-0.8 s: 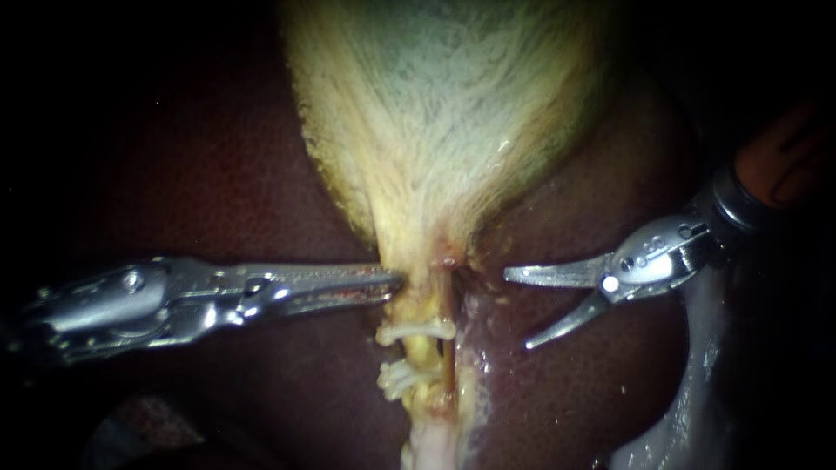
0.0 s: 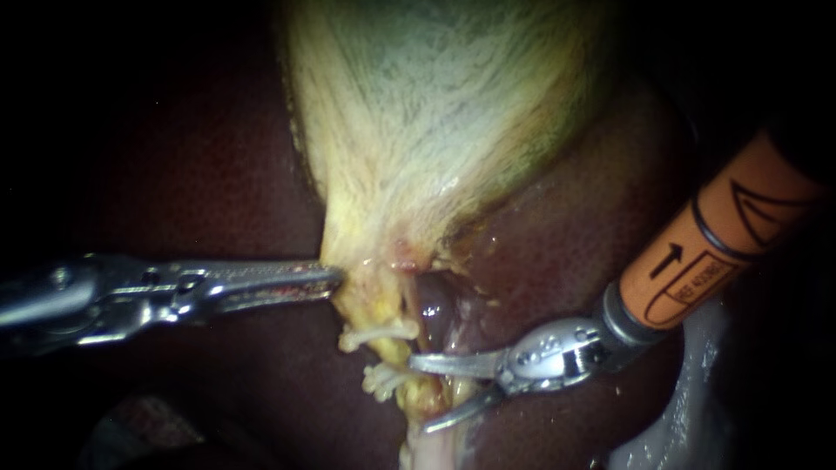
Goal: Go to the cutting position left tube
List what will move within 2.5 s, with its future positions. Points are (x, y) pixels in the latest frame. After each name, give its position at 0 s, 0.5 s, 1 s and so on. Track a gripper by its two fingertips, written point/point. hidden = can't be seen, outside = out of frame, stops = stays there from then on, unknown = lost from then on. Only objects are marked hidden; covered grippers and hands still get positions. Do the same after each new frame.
left gripper: (345, 274)/(337, 289) (348, 281)/(340, 296) (350, 288)/(344, 303) (354, 292)/(347, 307) (361, 287)/(354, 302) (362, 287)/(355, 302)
right gripper: (409, 362)/(423, 430) (392, 361)/(405, 426) (374, 360)/(388, 422) (354, 362)/(368, 423) (329, 363)/(345, 422) (329, 360)/(346, 420)

